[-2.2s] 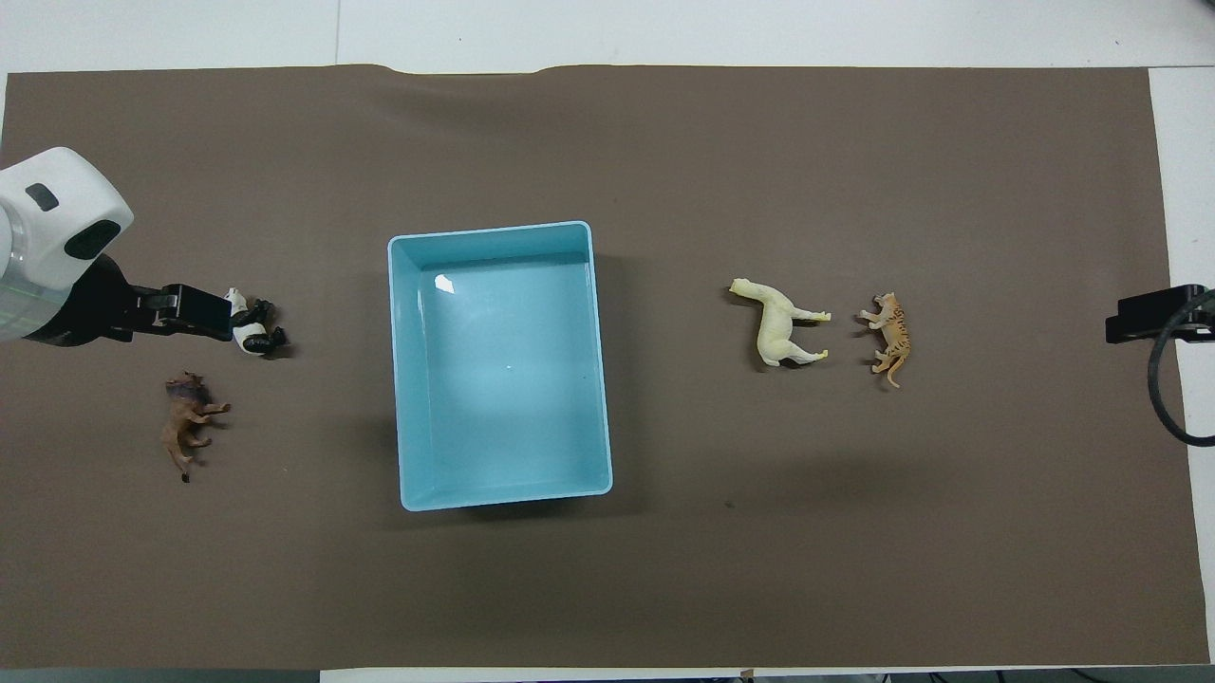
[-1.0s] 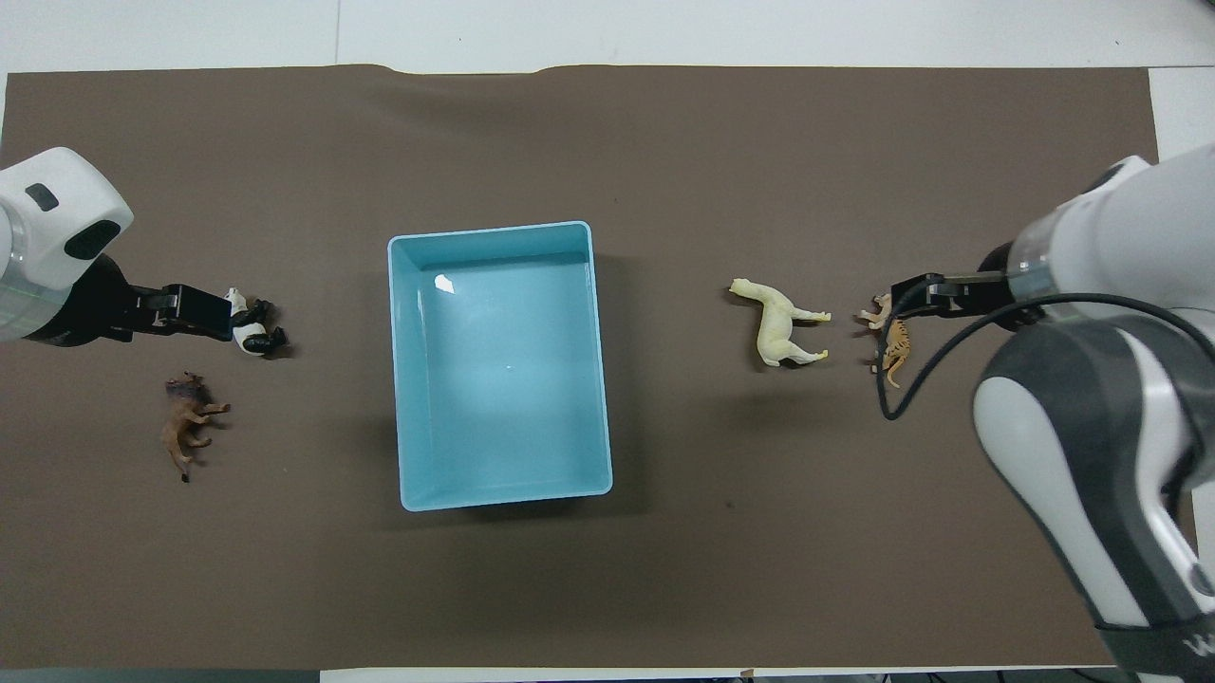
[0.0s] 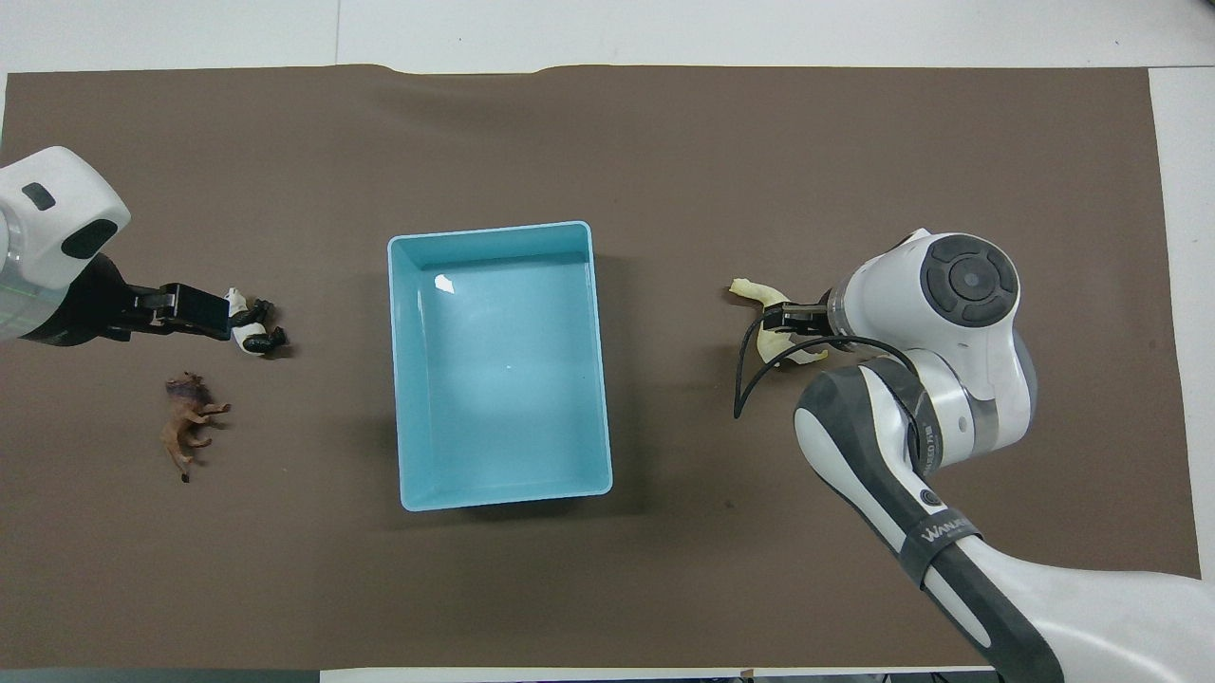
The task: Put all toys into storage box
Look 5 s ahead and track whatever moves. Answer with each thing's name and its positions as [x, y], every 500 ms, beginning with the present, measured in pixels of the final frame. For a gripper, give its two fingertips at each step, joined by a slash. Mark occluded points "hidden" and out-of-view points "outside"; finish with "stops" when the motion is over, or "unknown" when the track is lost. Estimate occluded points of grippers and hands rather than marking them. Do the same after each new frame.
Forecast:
cream toy llama: [777, 326] [777, 326] [780, 326] [729, 289] hidden hidden hidden [492, 387] [490, 391] stops
toy panda: [254, 326] [254, 326] [254, 326] [251, 328] [239, 335] [237, 336] [245, 314] [316, 310] [483, 342] [567, 353] [570, 353]
robot's left gripper: [218, 314]/[126, 319] [233, 288]/[155, 299] [267, 275]/[205, 297] [277, 289]/[216, 311] [286, 304]/[227, 326] [276, 307]/[238, 320] [267, 296]/[234, 308] [348, 258]/[323, 274] [486, 329]/[446, 355] [348, 281]/[279, 314] [196, 315]/[125, 319]
robot's right gripper: [836, 329]/[769, 323] [806, 333]/[742, 326] [785, 330]/[757, 327] [743, 300]/[711, 296] [565, 327]/[531, 323] [506, 365]/[473, 360] [555, 353]/[482, 334] [791, 227]/[704, 207] [931, 252]/[856, 233] [908, 330]/[841, 324] [915, 327]/[849, 326]

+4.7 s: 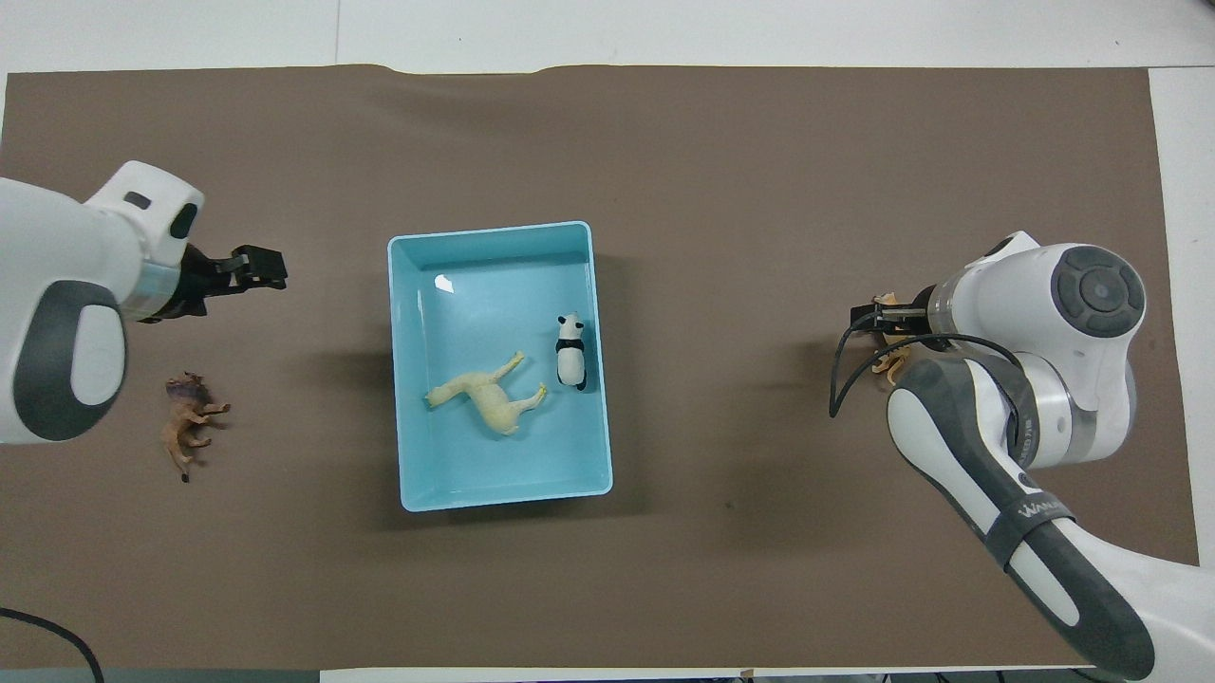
orange toy tiger: [888, 338] [888, 338] [883, 336] [778, 319] [687, 304] hidden hidden [507, 328] stops
brown toy lion: [190, 419] [190, 419] [190, 419] [182, 424] [174, 425] [174, 394] [238, 340] [428, 321] [551, 332] stops
robot's left gripper: [229, 285]/[155, 303] [202, 345]/[134, 348] [209, 368]/[143, 373] [215, 379]/[154, 384] [197, 381]/[169, 384] [194, 350]/[165, 355] [253, 270]/[224, 284] [430, 269]/[403, 291] [441, 252]/[381, 303] [236, 263]/[150, 306] [176, 344]/[67, 361]
robot's right gripper: [926, 323]/[859, 321] [905, 324]/[840, 323] [883, 323]/[853, 323] [868, 313]/[849, 314] [667, 292]/[644, 291] [507, 341]/[486, 337] [563, 338]/[493, 317] [801, 221]/[711, 207] [1051, 207]/[956, 205] [1172, 287]/[1070, 284] [1207, 302]/[1104, 298]

